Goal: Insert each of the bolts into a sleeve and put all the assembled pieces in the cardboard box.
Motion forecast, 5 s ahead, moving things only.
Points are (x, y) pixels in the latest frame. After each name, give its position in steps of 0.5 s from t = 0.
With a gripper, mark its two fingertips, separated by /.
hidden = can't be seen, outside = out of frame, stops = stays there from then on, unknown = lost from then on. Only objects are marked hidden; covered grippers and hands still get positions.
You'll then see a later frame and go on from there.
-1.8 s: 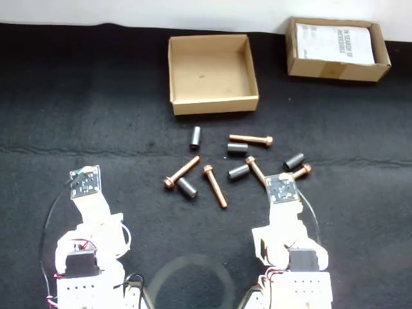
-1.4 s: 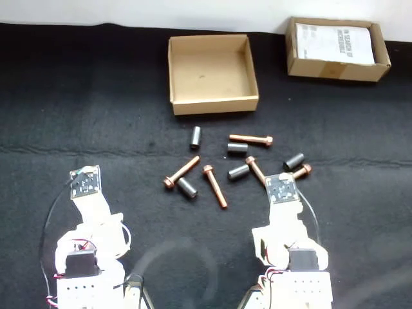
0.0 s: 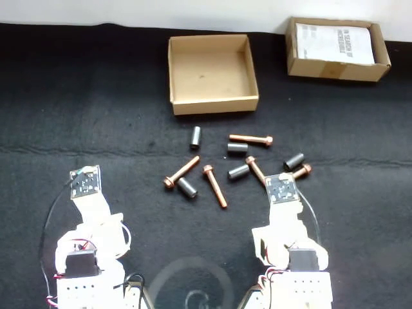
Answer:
left gripper: (107, 233)/(111, 232) (107, 233)/(111, 232) (107, 233)/(111, 232) (108, 233)/(112, 232) (111, 233)/(115, 232) (114, 233)/(118, 232) (119, 232)/(123, 232) (129, 213)/(133, 214) (154, 200)/(158, 201) (169, 211)/(173, 213) (172, 220)/(176, 222)
right gripper: (272, 241)/(276, 240) (267, 238)/(270, 238) (261, 221)/(265, 220) (262, 202)/(266, 201) (269, 206)/(273, 205) (276, 211)/(280, 210) (284, 213)/(288, 212) (290, 212)/(295, 212) (290, 212)/(295, 212) (293, 213)/(297, 212) (296, 213)/(301, 213)

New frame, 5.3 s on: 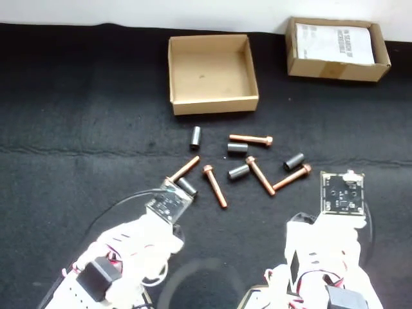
copper bolt: (293, 177) (293, 177) (293, 177) (293, 177) (293, 177) (293, 177) (292, 178) (290, 179) (287, 183) stops
left gripper: (174, 225)/(178, 228) (139, 205)/(143, 207) (104, 186)/(109, 187) (114, 184)/(119, 185) (135, 187)/(140, 189) (132, 193)/(137, 194) (129, 200)/(136, 202) (129, 205)/(136, 208) (129, 206)/(136, 208) (129, 205)/(136, 208) (127, 204)/(134, 205)
right gripper: (299, 213)/(303, 213) (303, 212)/(308, 212) (308, 210)/(313, 211) (318, 198)/(323, 200) (328, 183)/(335, 186) (312, 160)/(323, 167) (296, 154)/(308, 167) (291, 154)/(301, 170) (287, 157)/(295, 170) (289, 157)/(297, 167) (294, 153)/(304, 162)

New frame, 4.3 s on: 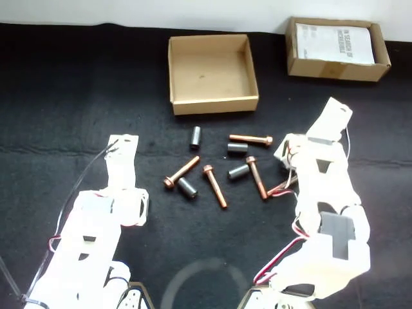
black metal sleeve: (290, 164) (296, 159) (302, 154) hidden hidden hidden hidden hidden hidden hidden hidden
left gripper: (129, 206)/(136, 209) (128, 204)/(135, 206) (126, 203)/(133, 204) (127, 197)/(135, 199) (132, 190)/(140, 192) (136, 182)/(145, 185) (179, 179)/(187, 187) (232, 178)/(240, 190) (275, 177)/(283, 192) (281, 175)/(289, 192) (284, 178)/(290, 190)
right gripper: (287, 158)/(294, 169) (292, 154)/(301, 164) (297, 150)/(308, 159) (313, 167)/(324, 175) (335, 198)/(346, 206) (358, 229)/(368, 238) outside outside outside outside outside

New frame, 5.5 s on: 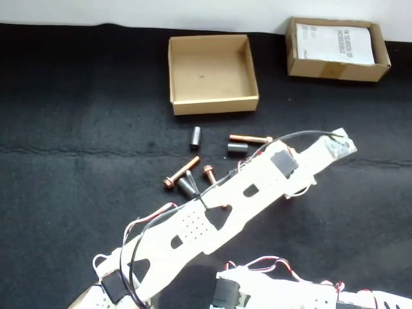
black metal sleeve: hidden hidden hidden hidden (218, 158) (218, 153) (226, 147) (232, 145) stops
copper bolt: hidden hidden hidden hidden (145, 59) (190, 57) (228, 63) (227, 81) (221, 98) (232, 95) (231, 92)
left gripper: (285, 181)/(289, 188) (257, 144)/(262, 150) (227, 109)/(232, 113) (190, 79)/(197, 83) (153, 50)/(162, 53) (184, 46)/(194, 50) (221, 57)/(235, 63) (219, 74)/(234, 80) (213, 92)/(227, 97) (225, 89)/(239, 94) (224, 84)/(238, 90)
right gripper: outside outside (354, 217)/(364, 224) (293, 192)/(306, 193) (233, 168)/(247, 163) (209, 153)/(225, 146) (217, 146)/(234, 141) (223, 144)/(239, 140) stops

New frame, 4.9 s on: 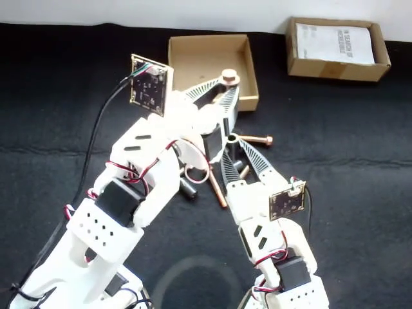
black metal sleeve: (232, 145) hidden hidden hidden hidden hidden (232, 146) (232, 146) (234, 145) (244, 138) (249, 124)
copper bolt: (229, 88) (242, 109) (242, 106) (241, 97) (239, 102) (237, 106) (234, 115) (233, 131) (234, 142) (244, 135) (249, 121)
left gripper: (221, 79)/(236, 86) (235, 102)/(249, 109) (235, 99)/(250, 106) (233, 89)/(248, 97) (232, 95)/(246, 102) (229, 99)/(243, 105) (225, 110)/(243, 118) (219, 132)/(248, 145) (203, 150)/(237, 165) (148, 152)/(165, 159) (103, 157)/(106, 157)
right gripper: (223, 144)/(239, 140) (223, 144)/(240, 140) (223, 144)/(240, 140) (223, 144)/(240, 140) (223, 144)/(240, 140) (223, 144)/(240, 140) (223, 144)/(240, 140) (223, 144)/(240, 140) (225, 142)/(242, 138) (235, 135)/(252, 131) (239, 122)/(257, 118)

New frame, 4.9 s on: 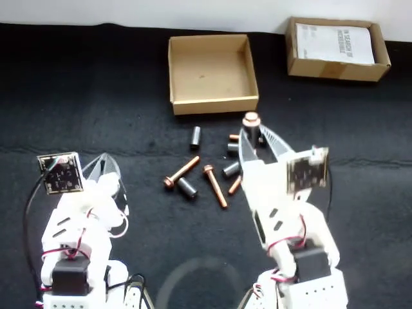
black metal sleeve: (252, 132) (236, 90) (224, 56) (224, 53) hidden hidden hidden hidden (227, 75) stops
copper bolt: (252, 129) (236, 88) (224, 54) (223, 52) hidden hidden hidden hidden (227, 70) stops
copper bolt: (243, 174) (243, 174) (243, 174) (243, 174) (243, 174) (243, 174) (243, 174) (243, 174) (243, 174) (243, 175) (254, 185)
black metal sleeve: (233, 169) (233, 169) (233, 169) (233, 169) (233, 169) (233, 169) (233, 169) (233, 169) (233, 169) (233, 169) (240, 183)
left gripper: (104, 154)/(107, 154) (99, 168)/(103, 168) (96, 180)/(100, 179) stops
right gripper: (242, 129)/(261, 126) (228, 90)/(244, 87) (217, 59)/(231, 56) (217, 58)/(231, 56) (217, 67)/(234, 65) (220, 79)/(237, 77) (218, 89)/(233, 84) (226, 116)/(235, 106) (238, 147)/(240, 132) (238, 155)/(239, 138) (239, 156)/(241, 141)

